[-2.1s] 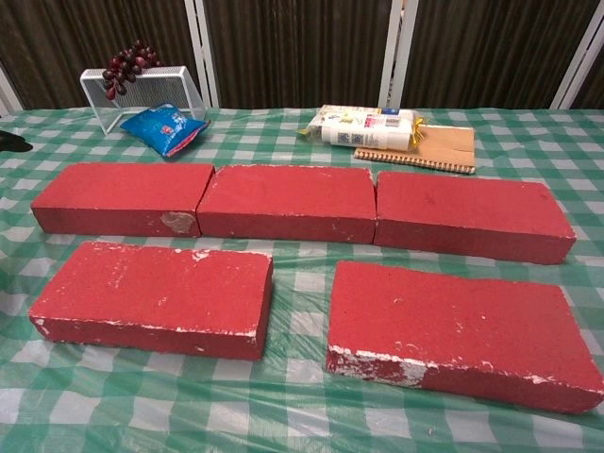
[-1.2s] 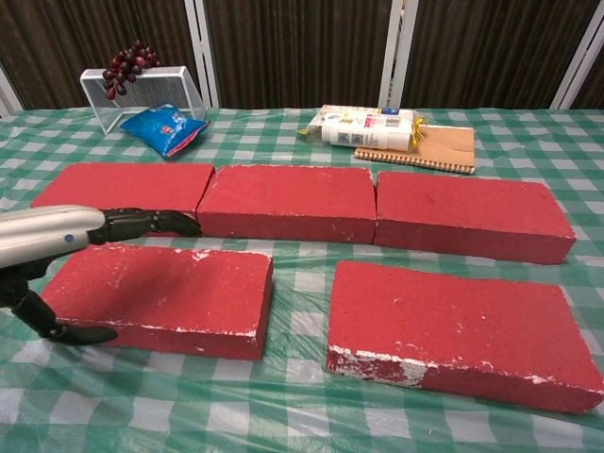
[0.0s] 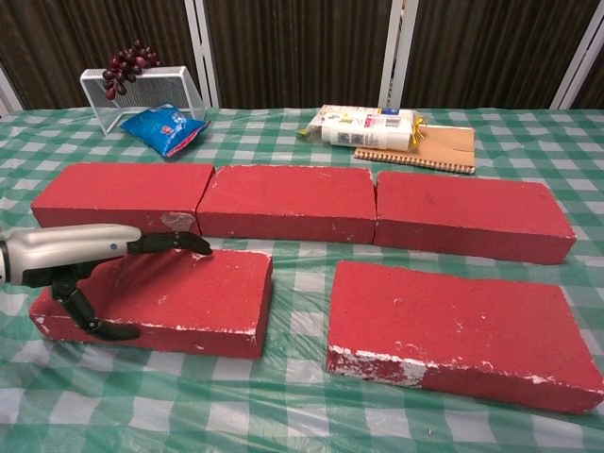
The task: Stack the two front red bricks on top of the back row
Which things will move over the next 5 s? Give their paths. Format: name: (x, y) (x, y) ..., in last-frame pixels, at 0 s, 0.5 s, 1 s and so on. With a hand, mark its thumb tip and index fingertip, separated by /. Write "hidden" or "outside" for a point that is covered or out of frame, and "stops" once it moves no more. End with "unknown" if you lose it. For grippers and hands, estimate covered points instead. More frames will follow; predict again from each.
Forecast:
red brick with lightly chipped edges: (155, 298) (151, 295) (168, 187) (178, 157) (209, 171) (213, 170) (210, 169) (207, 170) (202, 170) stops
left robot hand: (138, 334)/(210, 252) (134, 331)/(207, 244) (153, 220)/(207, 132) (169, 182)/(214, 110) (200, 193)/(247, 129) (204, 193)/(252, 128) (201, 191)/(250, 127) (198, 191)/(247, 127) (194, 193)/(243, 129) stops

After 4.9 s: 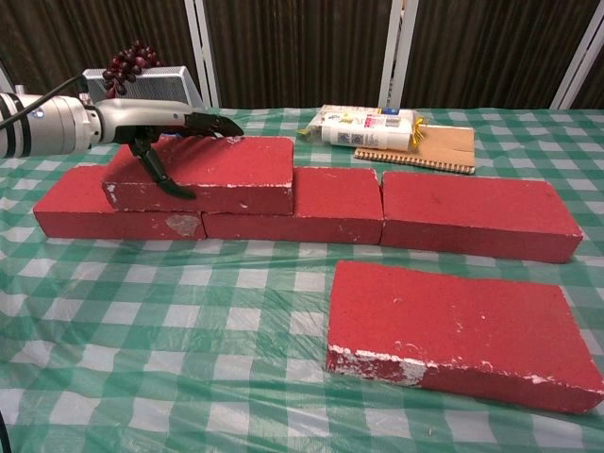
red brick with large white patch: (460, 335) (460, 335) (460, 335) (460, 335) (459, 330) (462, 294) (461, 168) (445, 118) (418, 149) (402, 164) (396, 172)
left robot hand: (194, 195)/(243, 134) (194, 193)/(245, 129) (131, 210)/(188, 131) (32, 271)/(93, 177) (16, 287)/(76, 192) (18, 284)/(76, 190) (18, 283)/(76, 190) stops
right robot hand: outside outside (602, 307)/(546, 192) (523, 354)/(466, 226) (463, 376)/(421, 258) (459, 346)/(421, 229) (457, 217)/(428, 106) (442, 158)/(417, 67) (416, 181)/(391, 105) (401, 196)/(377, 123) (395, 203)/(372, 131)

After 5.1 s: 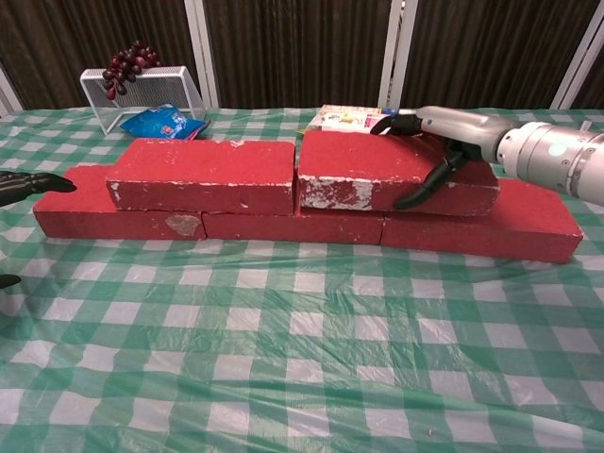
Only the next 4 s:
red brick with large white patch: (395, 174) (394, 176) (399, 180) (399, 183) (397, 182) (397, 182) (397, 182) (389, 182) (388, 183)
left robot hand: (20, 279)/(75, 189) (20, 280)/(76, 190) (21, 279)/(76, 189) (20, 278)/(76, 189) (20, 277)/(75, 187) (19, 277)/(75, 186) (21, 278)/(77, 188) (21, 278)/(76, 188) (11, 261)/(62, 170)
right robot hand: (394, 205)/(371, 132) (393, 210)/(369, 128) (398, 213)/(373, 133) (396, 211)/(371, 132) (390, 193)/(374, 113) (481, 171)/(468, 87) (499, 185)/(491, 123) (482, 196)/(472, 133) (527, 193)/(510, 102)

